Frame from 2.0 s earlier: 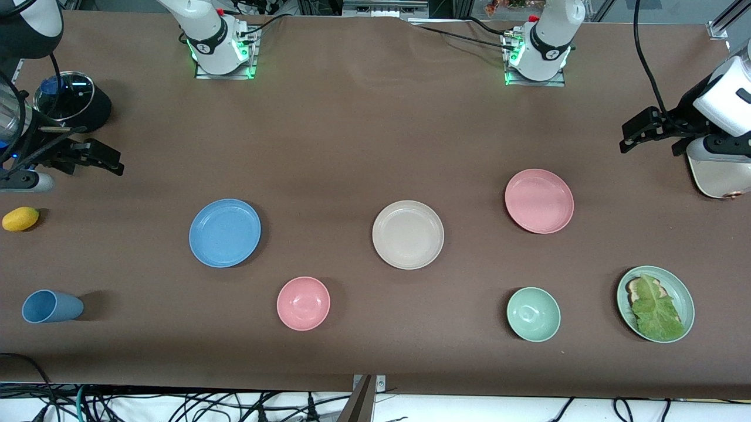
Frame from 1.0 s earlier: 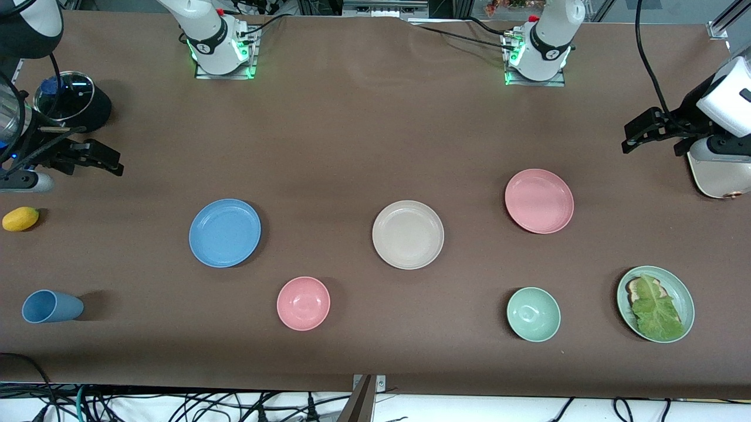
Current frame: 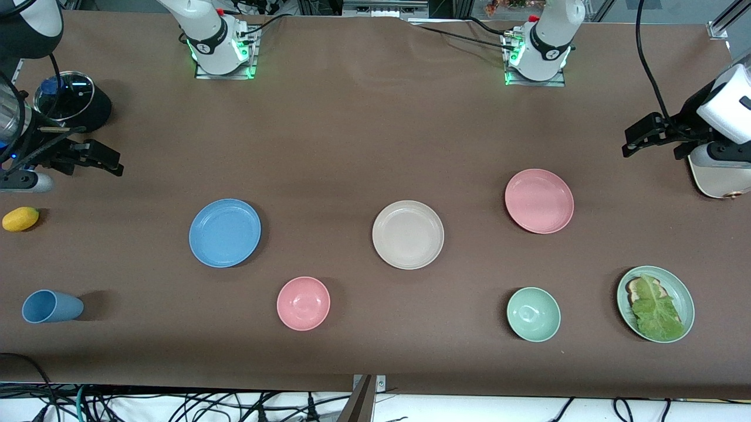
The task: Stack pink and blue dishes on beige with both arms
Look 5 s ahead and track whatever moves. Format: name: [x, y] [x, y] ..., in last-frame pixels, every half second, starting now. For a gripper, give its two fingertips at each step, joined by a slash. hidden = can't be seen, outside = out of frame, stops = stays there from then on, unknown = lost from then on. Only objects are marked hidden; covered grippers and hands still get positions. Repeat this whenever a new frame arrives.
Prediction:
robot's left gripper: [626, 152]/[673, 154] [629, 154]/[677, 155] [629, 154]/[677, 155] [624, 164]/[670, 166] [590, 196]/[630, 198] [581, 216]/[615, 216] [573, 221]/[600, 222] [567, 213]/[592, 218] [559, 207]/[582, 213] [554, 204]/[576, 212] [554, 205]/[573, 211]

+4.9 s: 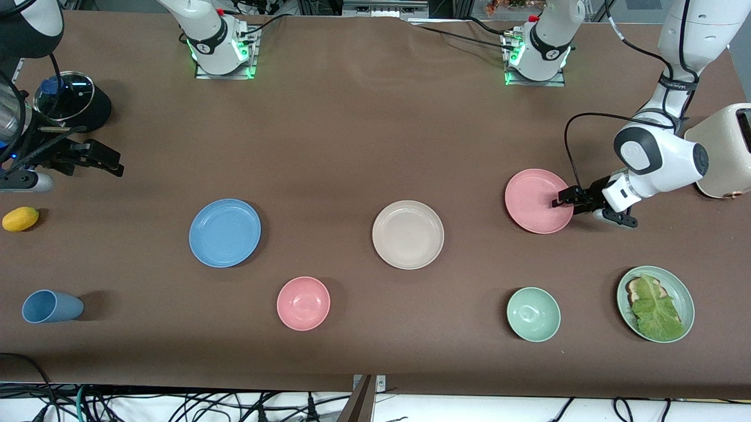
pink plate: [539, 200] [537, 201] [535, 203] [532, 207] [501, 213] [466, 217] [431, 220] [415, 227] [409, 235] stops
robot's left gripper: [554, 205]/[574, 211] [560, 208]/[564, 210] [562, 209]/[563, 209] [563, 213]/[565, 214] [530, 218]/[532, 218] [493, 218]/[495, 218] [457, 218]/[459, 218] [442, 224]/[444, 224] [439, 233]/[441, 233] [430, 236]/[451, 234] [458, 233]/[487, 234]
robot's right gripper: [75, 172]/[120, 172] [75, 172]/[120, 172] [75, 172]/[120, 172] [75, 172]/[120, 172] [75, 172]/[120, 172] [75, 172]/[119, 172] [74, 172]/[119, 173] [75, 175]/[119, 176] [99, 188]/[140, 189] [136, 227]/[172, 228] [168, 236]/[197, 237]

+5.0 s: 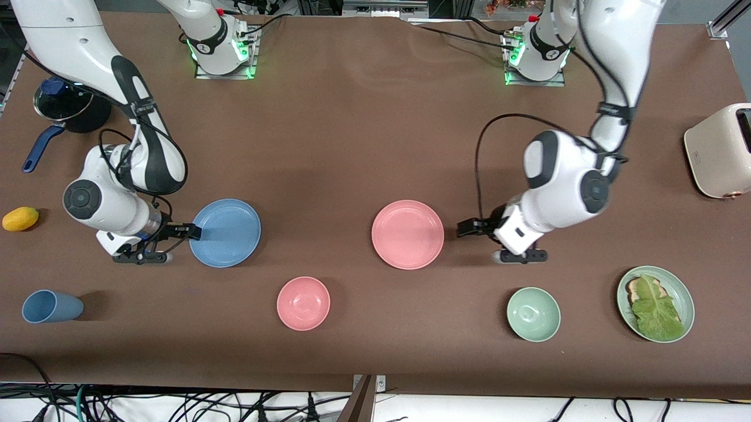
blue plate: [224, 232] [222, 233] [214, 237] [266, 235] [362, 235] [407, 228] [408, 232] stops
robot's left gripper: [460, 233]/[489, 234] [527, 226]/[562, 229] [586, 221]/[625, 228] [613, 196]/[656, 204] [617, 166]/[659, 174] [636, 162]/[683, 170] [649, 152]/[700, 160] [652, 141]/[703, 146] [645, 147]/[694, 151] stops
robot's right gripper: [168, 236]/[197, 236] [185, 234]/[192, 235] [174, 235]/[175, 235] [226, 232]/[228, 232] [328, 226]/[329, 226] [372, 214]/[373, 214] [376, 219]/[377, 219] [367, 223]/[379, 227] [319, 229]/[352, 239] [209, 229]/[247, 236] [127, 191]/[168, 196]

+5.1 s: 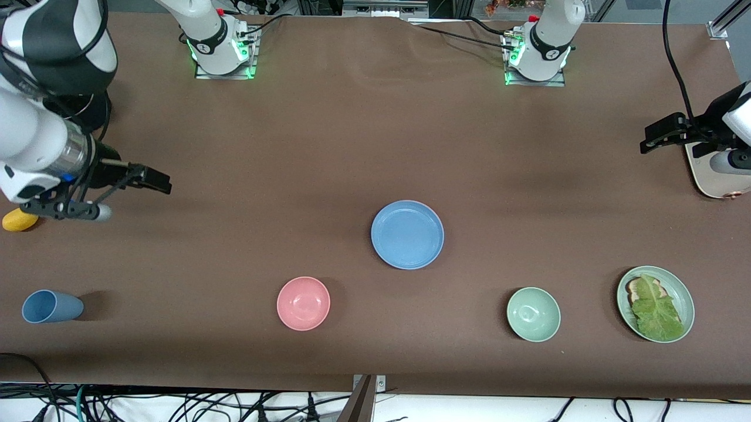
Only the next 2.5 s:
robot's right gripper: [126, 184]/[167, 188] [117, 166]/[160, 170] stops

